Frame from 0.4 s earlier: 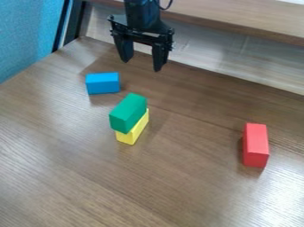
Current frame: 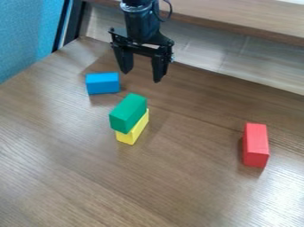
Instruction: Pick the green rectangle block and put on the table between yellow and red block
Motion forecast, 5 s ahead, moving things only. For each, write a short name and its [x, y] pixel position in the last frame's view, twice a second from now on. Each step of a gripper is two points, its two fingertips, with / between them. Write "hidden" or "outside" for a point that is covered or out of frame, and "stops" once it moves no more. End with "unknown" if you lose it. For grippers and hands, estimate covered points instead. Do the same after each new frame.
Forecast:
green rectangular block: [128, 113] [128, 113] [128, 113] [128, 113] [124, 112] [124, 113] [155, 106] [189, 117] [193, 136] [191, 142] [190, 146]
black robot gripper: [125, 73]/[156, 83] [117, 85]/[148, 95] [108, 96]/[140, 106] [102, 106]/[133, 117] [105, 114]/[130, 124] [109, 118]/[132, 127] [140, 112]/[163, 121] [173, 122]/[197, 132] [176, 138]/[200, 150] [171, 142]/[200, 156] [169, 144]/[200, 159]

